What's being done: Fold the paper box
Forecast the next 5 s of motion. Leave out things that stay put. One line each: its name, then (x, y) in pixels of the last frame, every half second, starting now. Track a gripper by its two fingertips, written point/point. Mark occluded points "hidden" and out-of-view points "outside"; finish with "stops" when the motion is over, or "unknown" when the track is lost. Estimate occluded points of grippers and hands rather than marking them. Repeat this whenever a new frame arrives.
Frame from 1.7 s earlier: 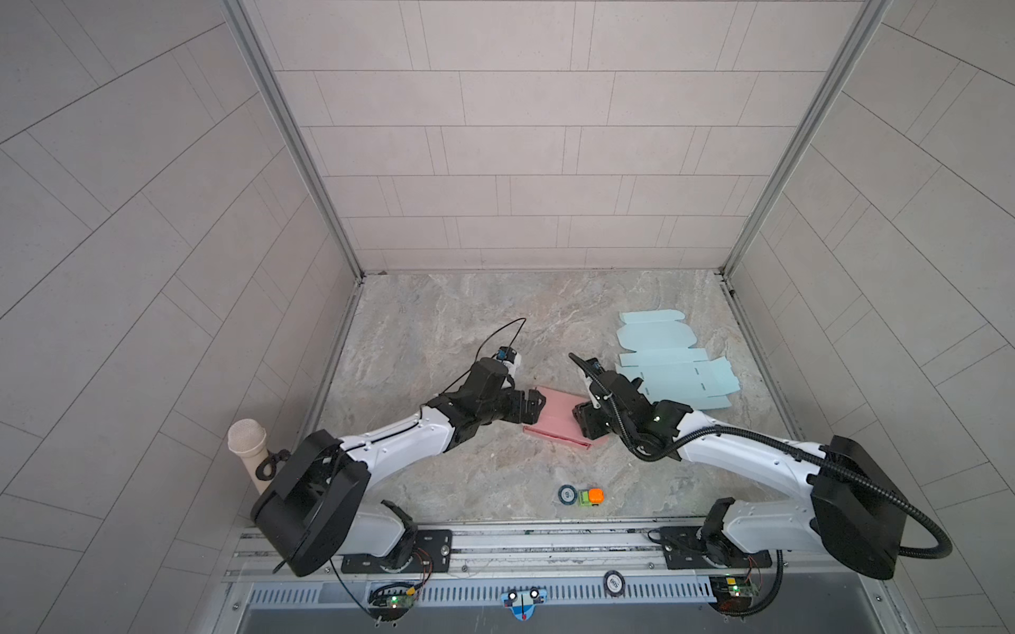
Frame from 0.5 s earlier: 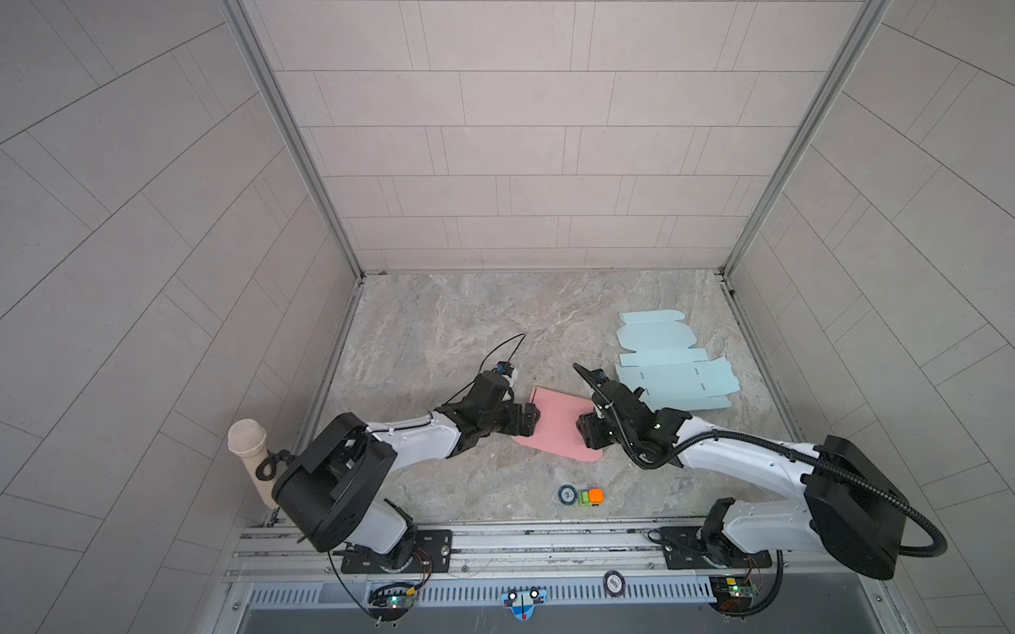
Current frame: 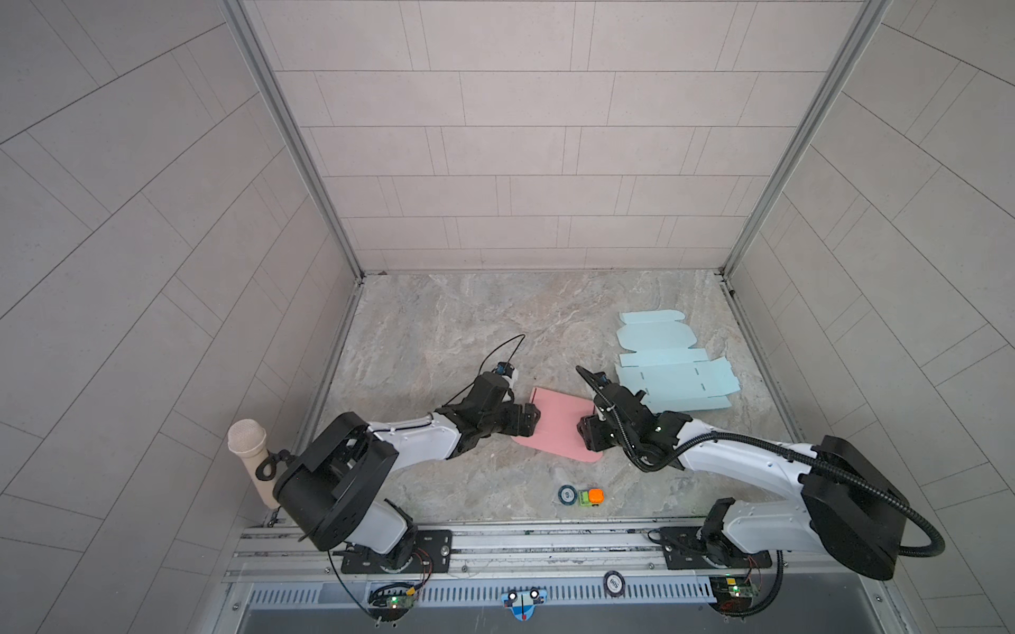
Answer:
left gripper: (534, 412)/(530, 430) (533, 413)/(529, 431) (533, 414)/(528, 431) (530, 412)/(525, 430) (527, 412)/(522, 431) (524, 413)/(519, 431) (522, 414)/(518, 431) (519, 414)/(515, 434) (521, 426)/(515, 447) (522, 435)/(515, 455) (523, 437)/(517, 458)
right gripper: (580, 425)/(592, 444) (580, 423)/(591, 442) (579, 420)/(588, 441) (571, 414)/(580, 433) (566, 409)/(576, 428) (563, 407)/(572, 426) (561, 406)/(571, 425) (566, 405)/(576, 425) (569, 421)/(579, 441) (567, 429)/(576, 449) (565, 433)/(574, 454)

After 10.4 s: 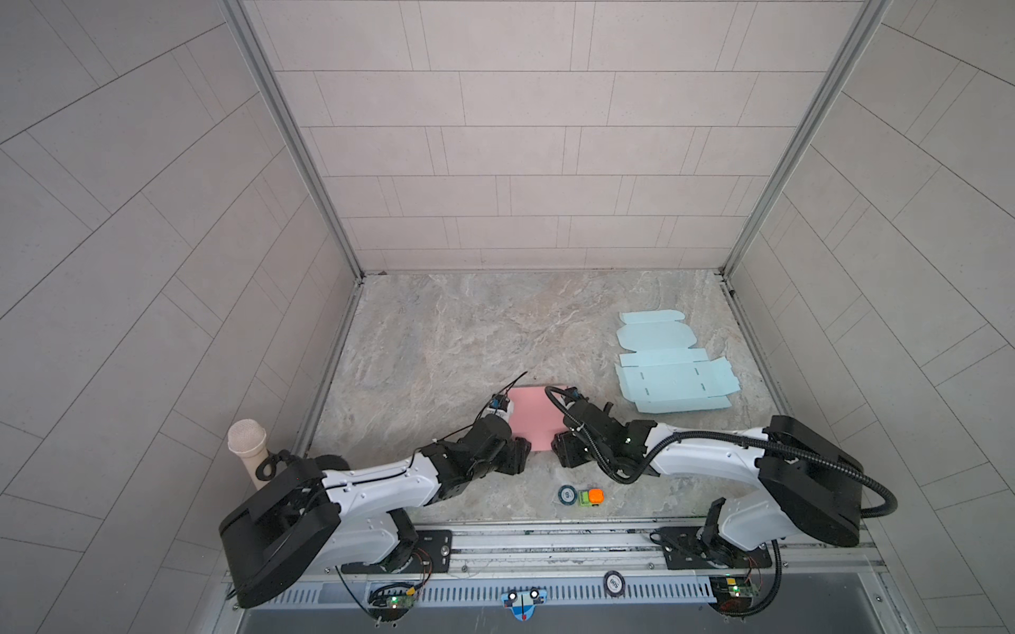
left gripper: (528, 444)/(522, 464) (527, 445)/(520, 466) (523, 430)/(518, 449) (520, 414)/(516, 432) (517, 398)/(514, 415) (518, 396)/(514, 415) (517, 392)/(513, 413) (512, 418)/(507, 438) (522, 431)/(516, 451) stops

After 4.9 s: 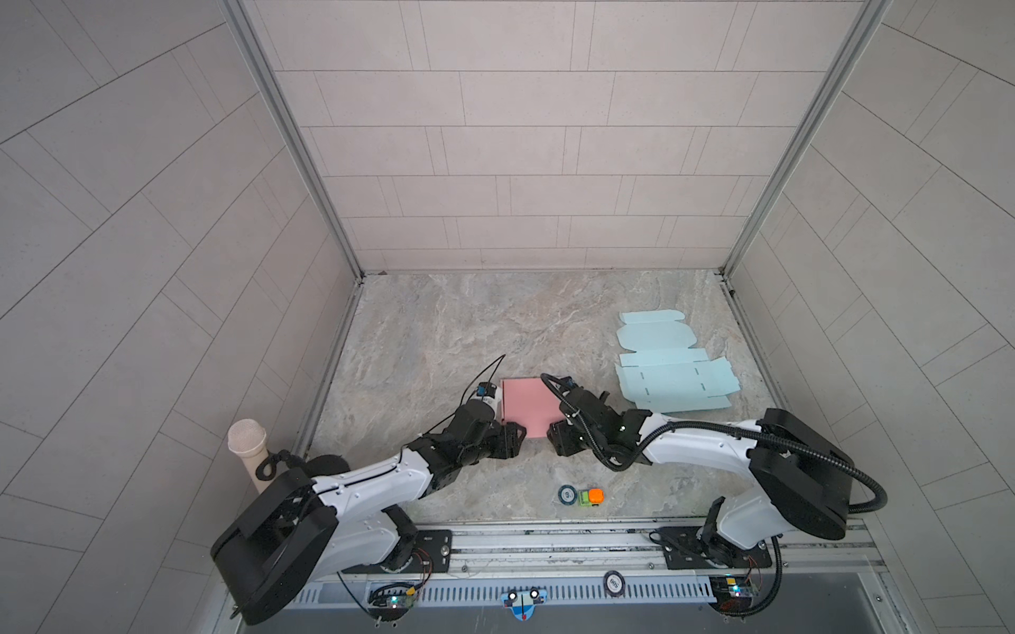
right gripper: (550, 431)/(560, 450) (549, 431)/(559, 450) (552, 429)/(561, 448) (555, 407)/(564, 426) (545, 374)/(553, 392) (531, 371)/(539, 388) (529, 372)/(537, 389) (527, 374)/(535, 390) stops

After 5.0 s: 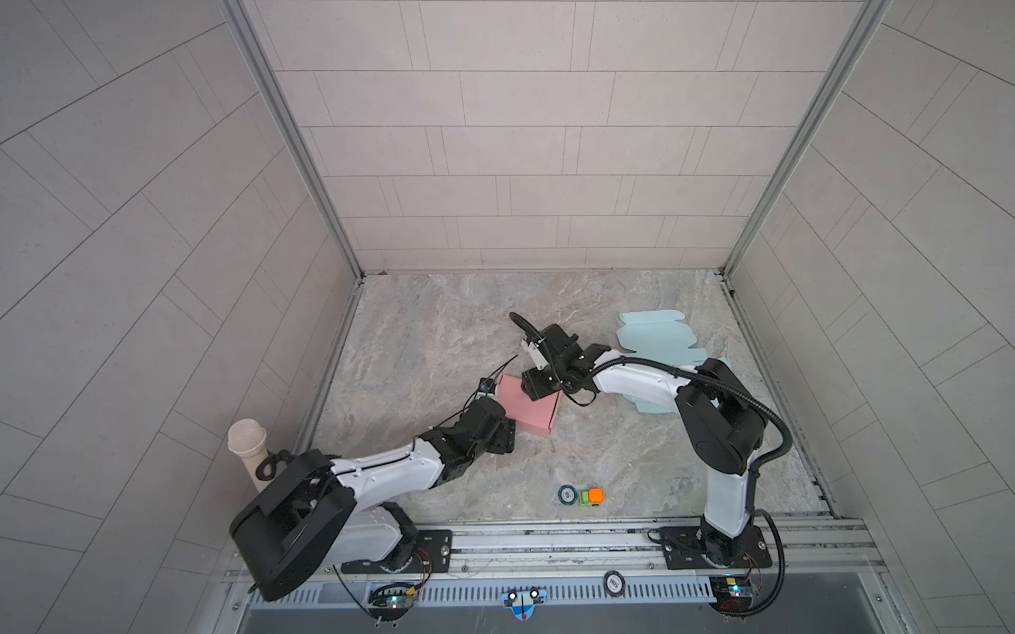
pink paper box: (525, 404) (525, 404) (525, 404) (525, 403) (519, 399) (510, 389) (503, 380) (503, 380) (503, 380) (502, 377) (505, 370)
left gripper: (512, 426)/(509, 447) (511, 407)/(507, 427) (511, 392)/(507, 411) (513, 393)/(508, 412) (508, 391)/(505, 410) (500, 385)/(497, 403) (494, 382)/(491, 400) (507, 401)/(503, 420) (519, 417)/(515, 437) (522, 401)/(521, 421) (520, 383)/(521, 400)
right gripper: (525, 380)/(534, 398) (541, 400)/(550, 418) (551, 416)/(561, 434) (541, 414)/(552, 430) (534, 403)/(544, 418) (525, 387)/(535, 403) (521, 377)/(530, 392) (538, 384)/(547, 401) (555, 393)/(563, 412) (564, 399)/(572, 418) (573, 401)/(581, 420)

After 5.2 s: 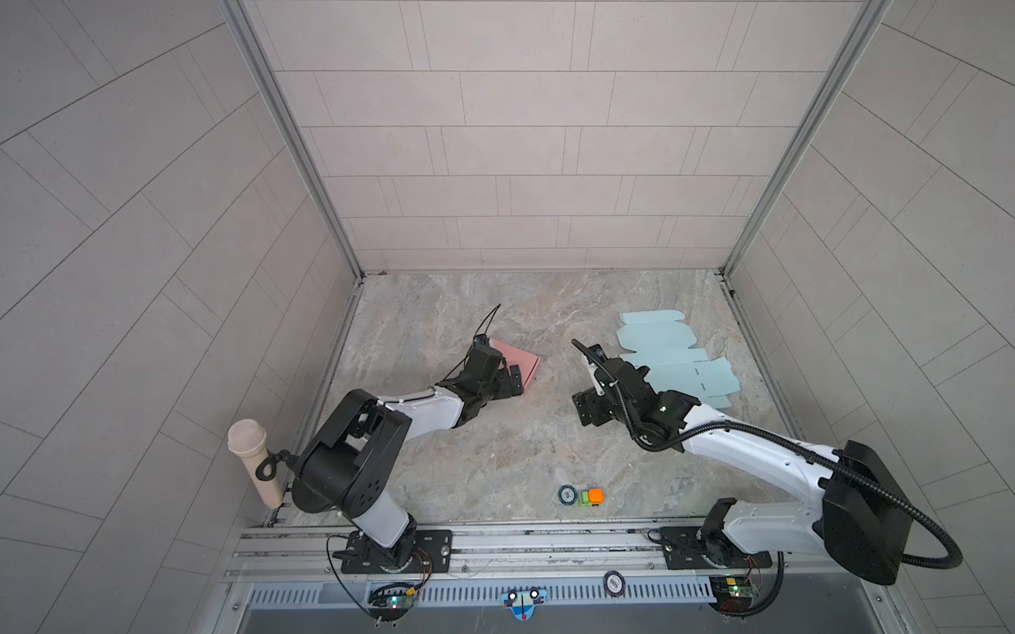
pink paper box: (508, 366) (512, 361) (512, 361) (515, 357) (517, 347) (516, 331) (518, 323) (521, 317) (525, 312) stops
left gripper: (517, 376)/(520, 391) (520, 369)/(523, 387) (511, 388)/(511, 405) (520, 380)/(520, 396) (528, 364)/(529, 379) (535, 343)/(535, 358) (537, 331)/(539, 345) (543, 325)/(546, 339) (552, 322)/(553, 336) (553, 319)/(557, 333) (553, 312)/(558, 325)

